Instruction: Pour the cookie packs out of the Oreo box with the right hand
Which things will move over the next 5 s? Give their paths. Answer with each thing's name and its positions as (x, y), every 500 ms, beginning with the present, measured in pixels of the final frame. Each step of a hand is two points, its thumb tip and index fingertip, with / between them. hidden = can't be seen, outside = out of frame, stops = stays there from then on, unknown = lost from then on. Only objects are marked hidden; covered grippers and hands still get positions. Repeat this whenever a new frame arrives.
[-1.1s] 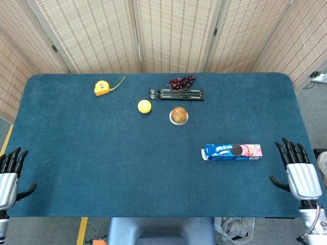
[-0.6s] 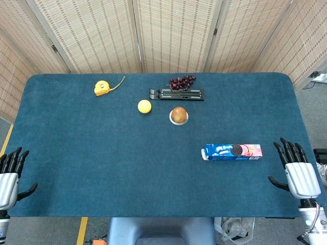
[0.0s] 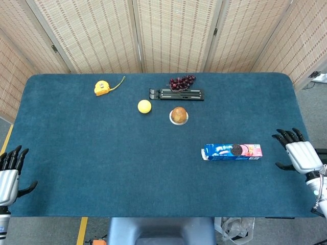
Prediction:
blue and pink Oreo box: (232, 152) (232, 152) (232, 152) (232, 151) (233, 147) (236, 143) (241, 136) (245, 126) (249, 127) (244, 140) (245, 166)
blue cookie pack: hidden hidden hidden hidden hidden hidden (215, 143) (204, 136) (181, 136) stops
left robot hand: (37, 181)/(28, 149) (38, 182)/(30, 149) (38, 182)/(30, 149) (38, 182)/(31, 150) (39, 182)/(32, 150) (41, 181)/(34, 149) (42, 180)/(36, 148) (43, 180)/(37, 148) stops
right robot hand: (276, 163)/(272, 136) (256, 161)/(250, 137) (252, 160)/(248, 141) (252, 158)/(250, 141) (253, 153)/(250, 137) (258, 145)/(251, 128) (266, 136)/(256, 119) (271, 128)/(260, 111) (276, 131)/(267, 114) (265, 144)/(264, 124) (260, 152)/(257, 120)

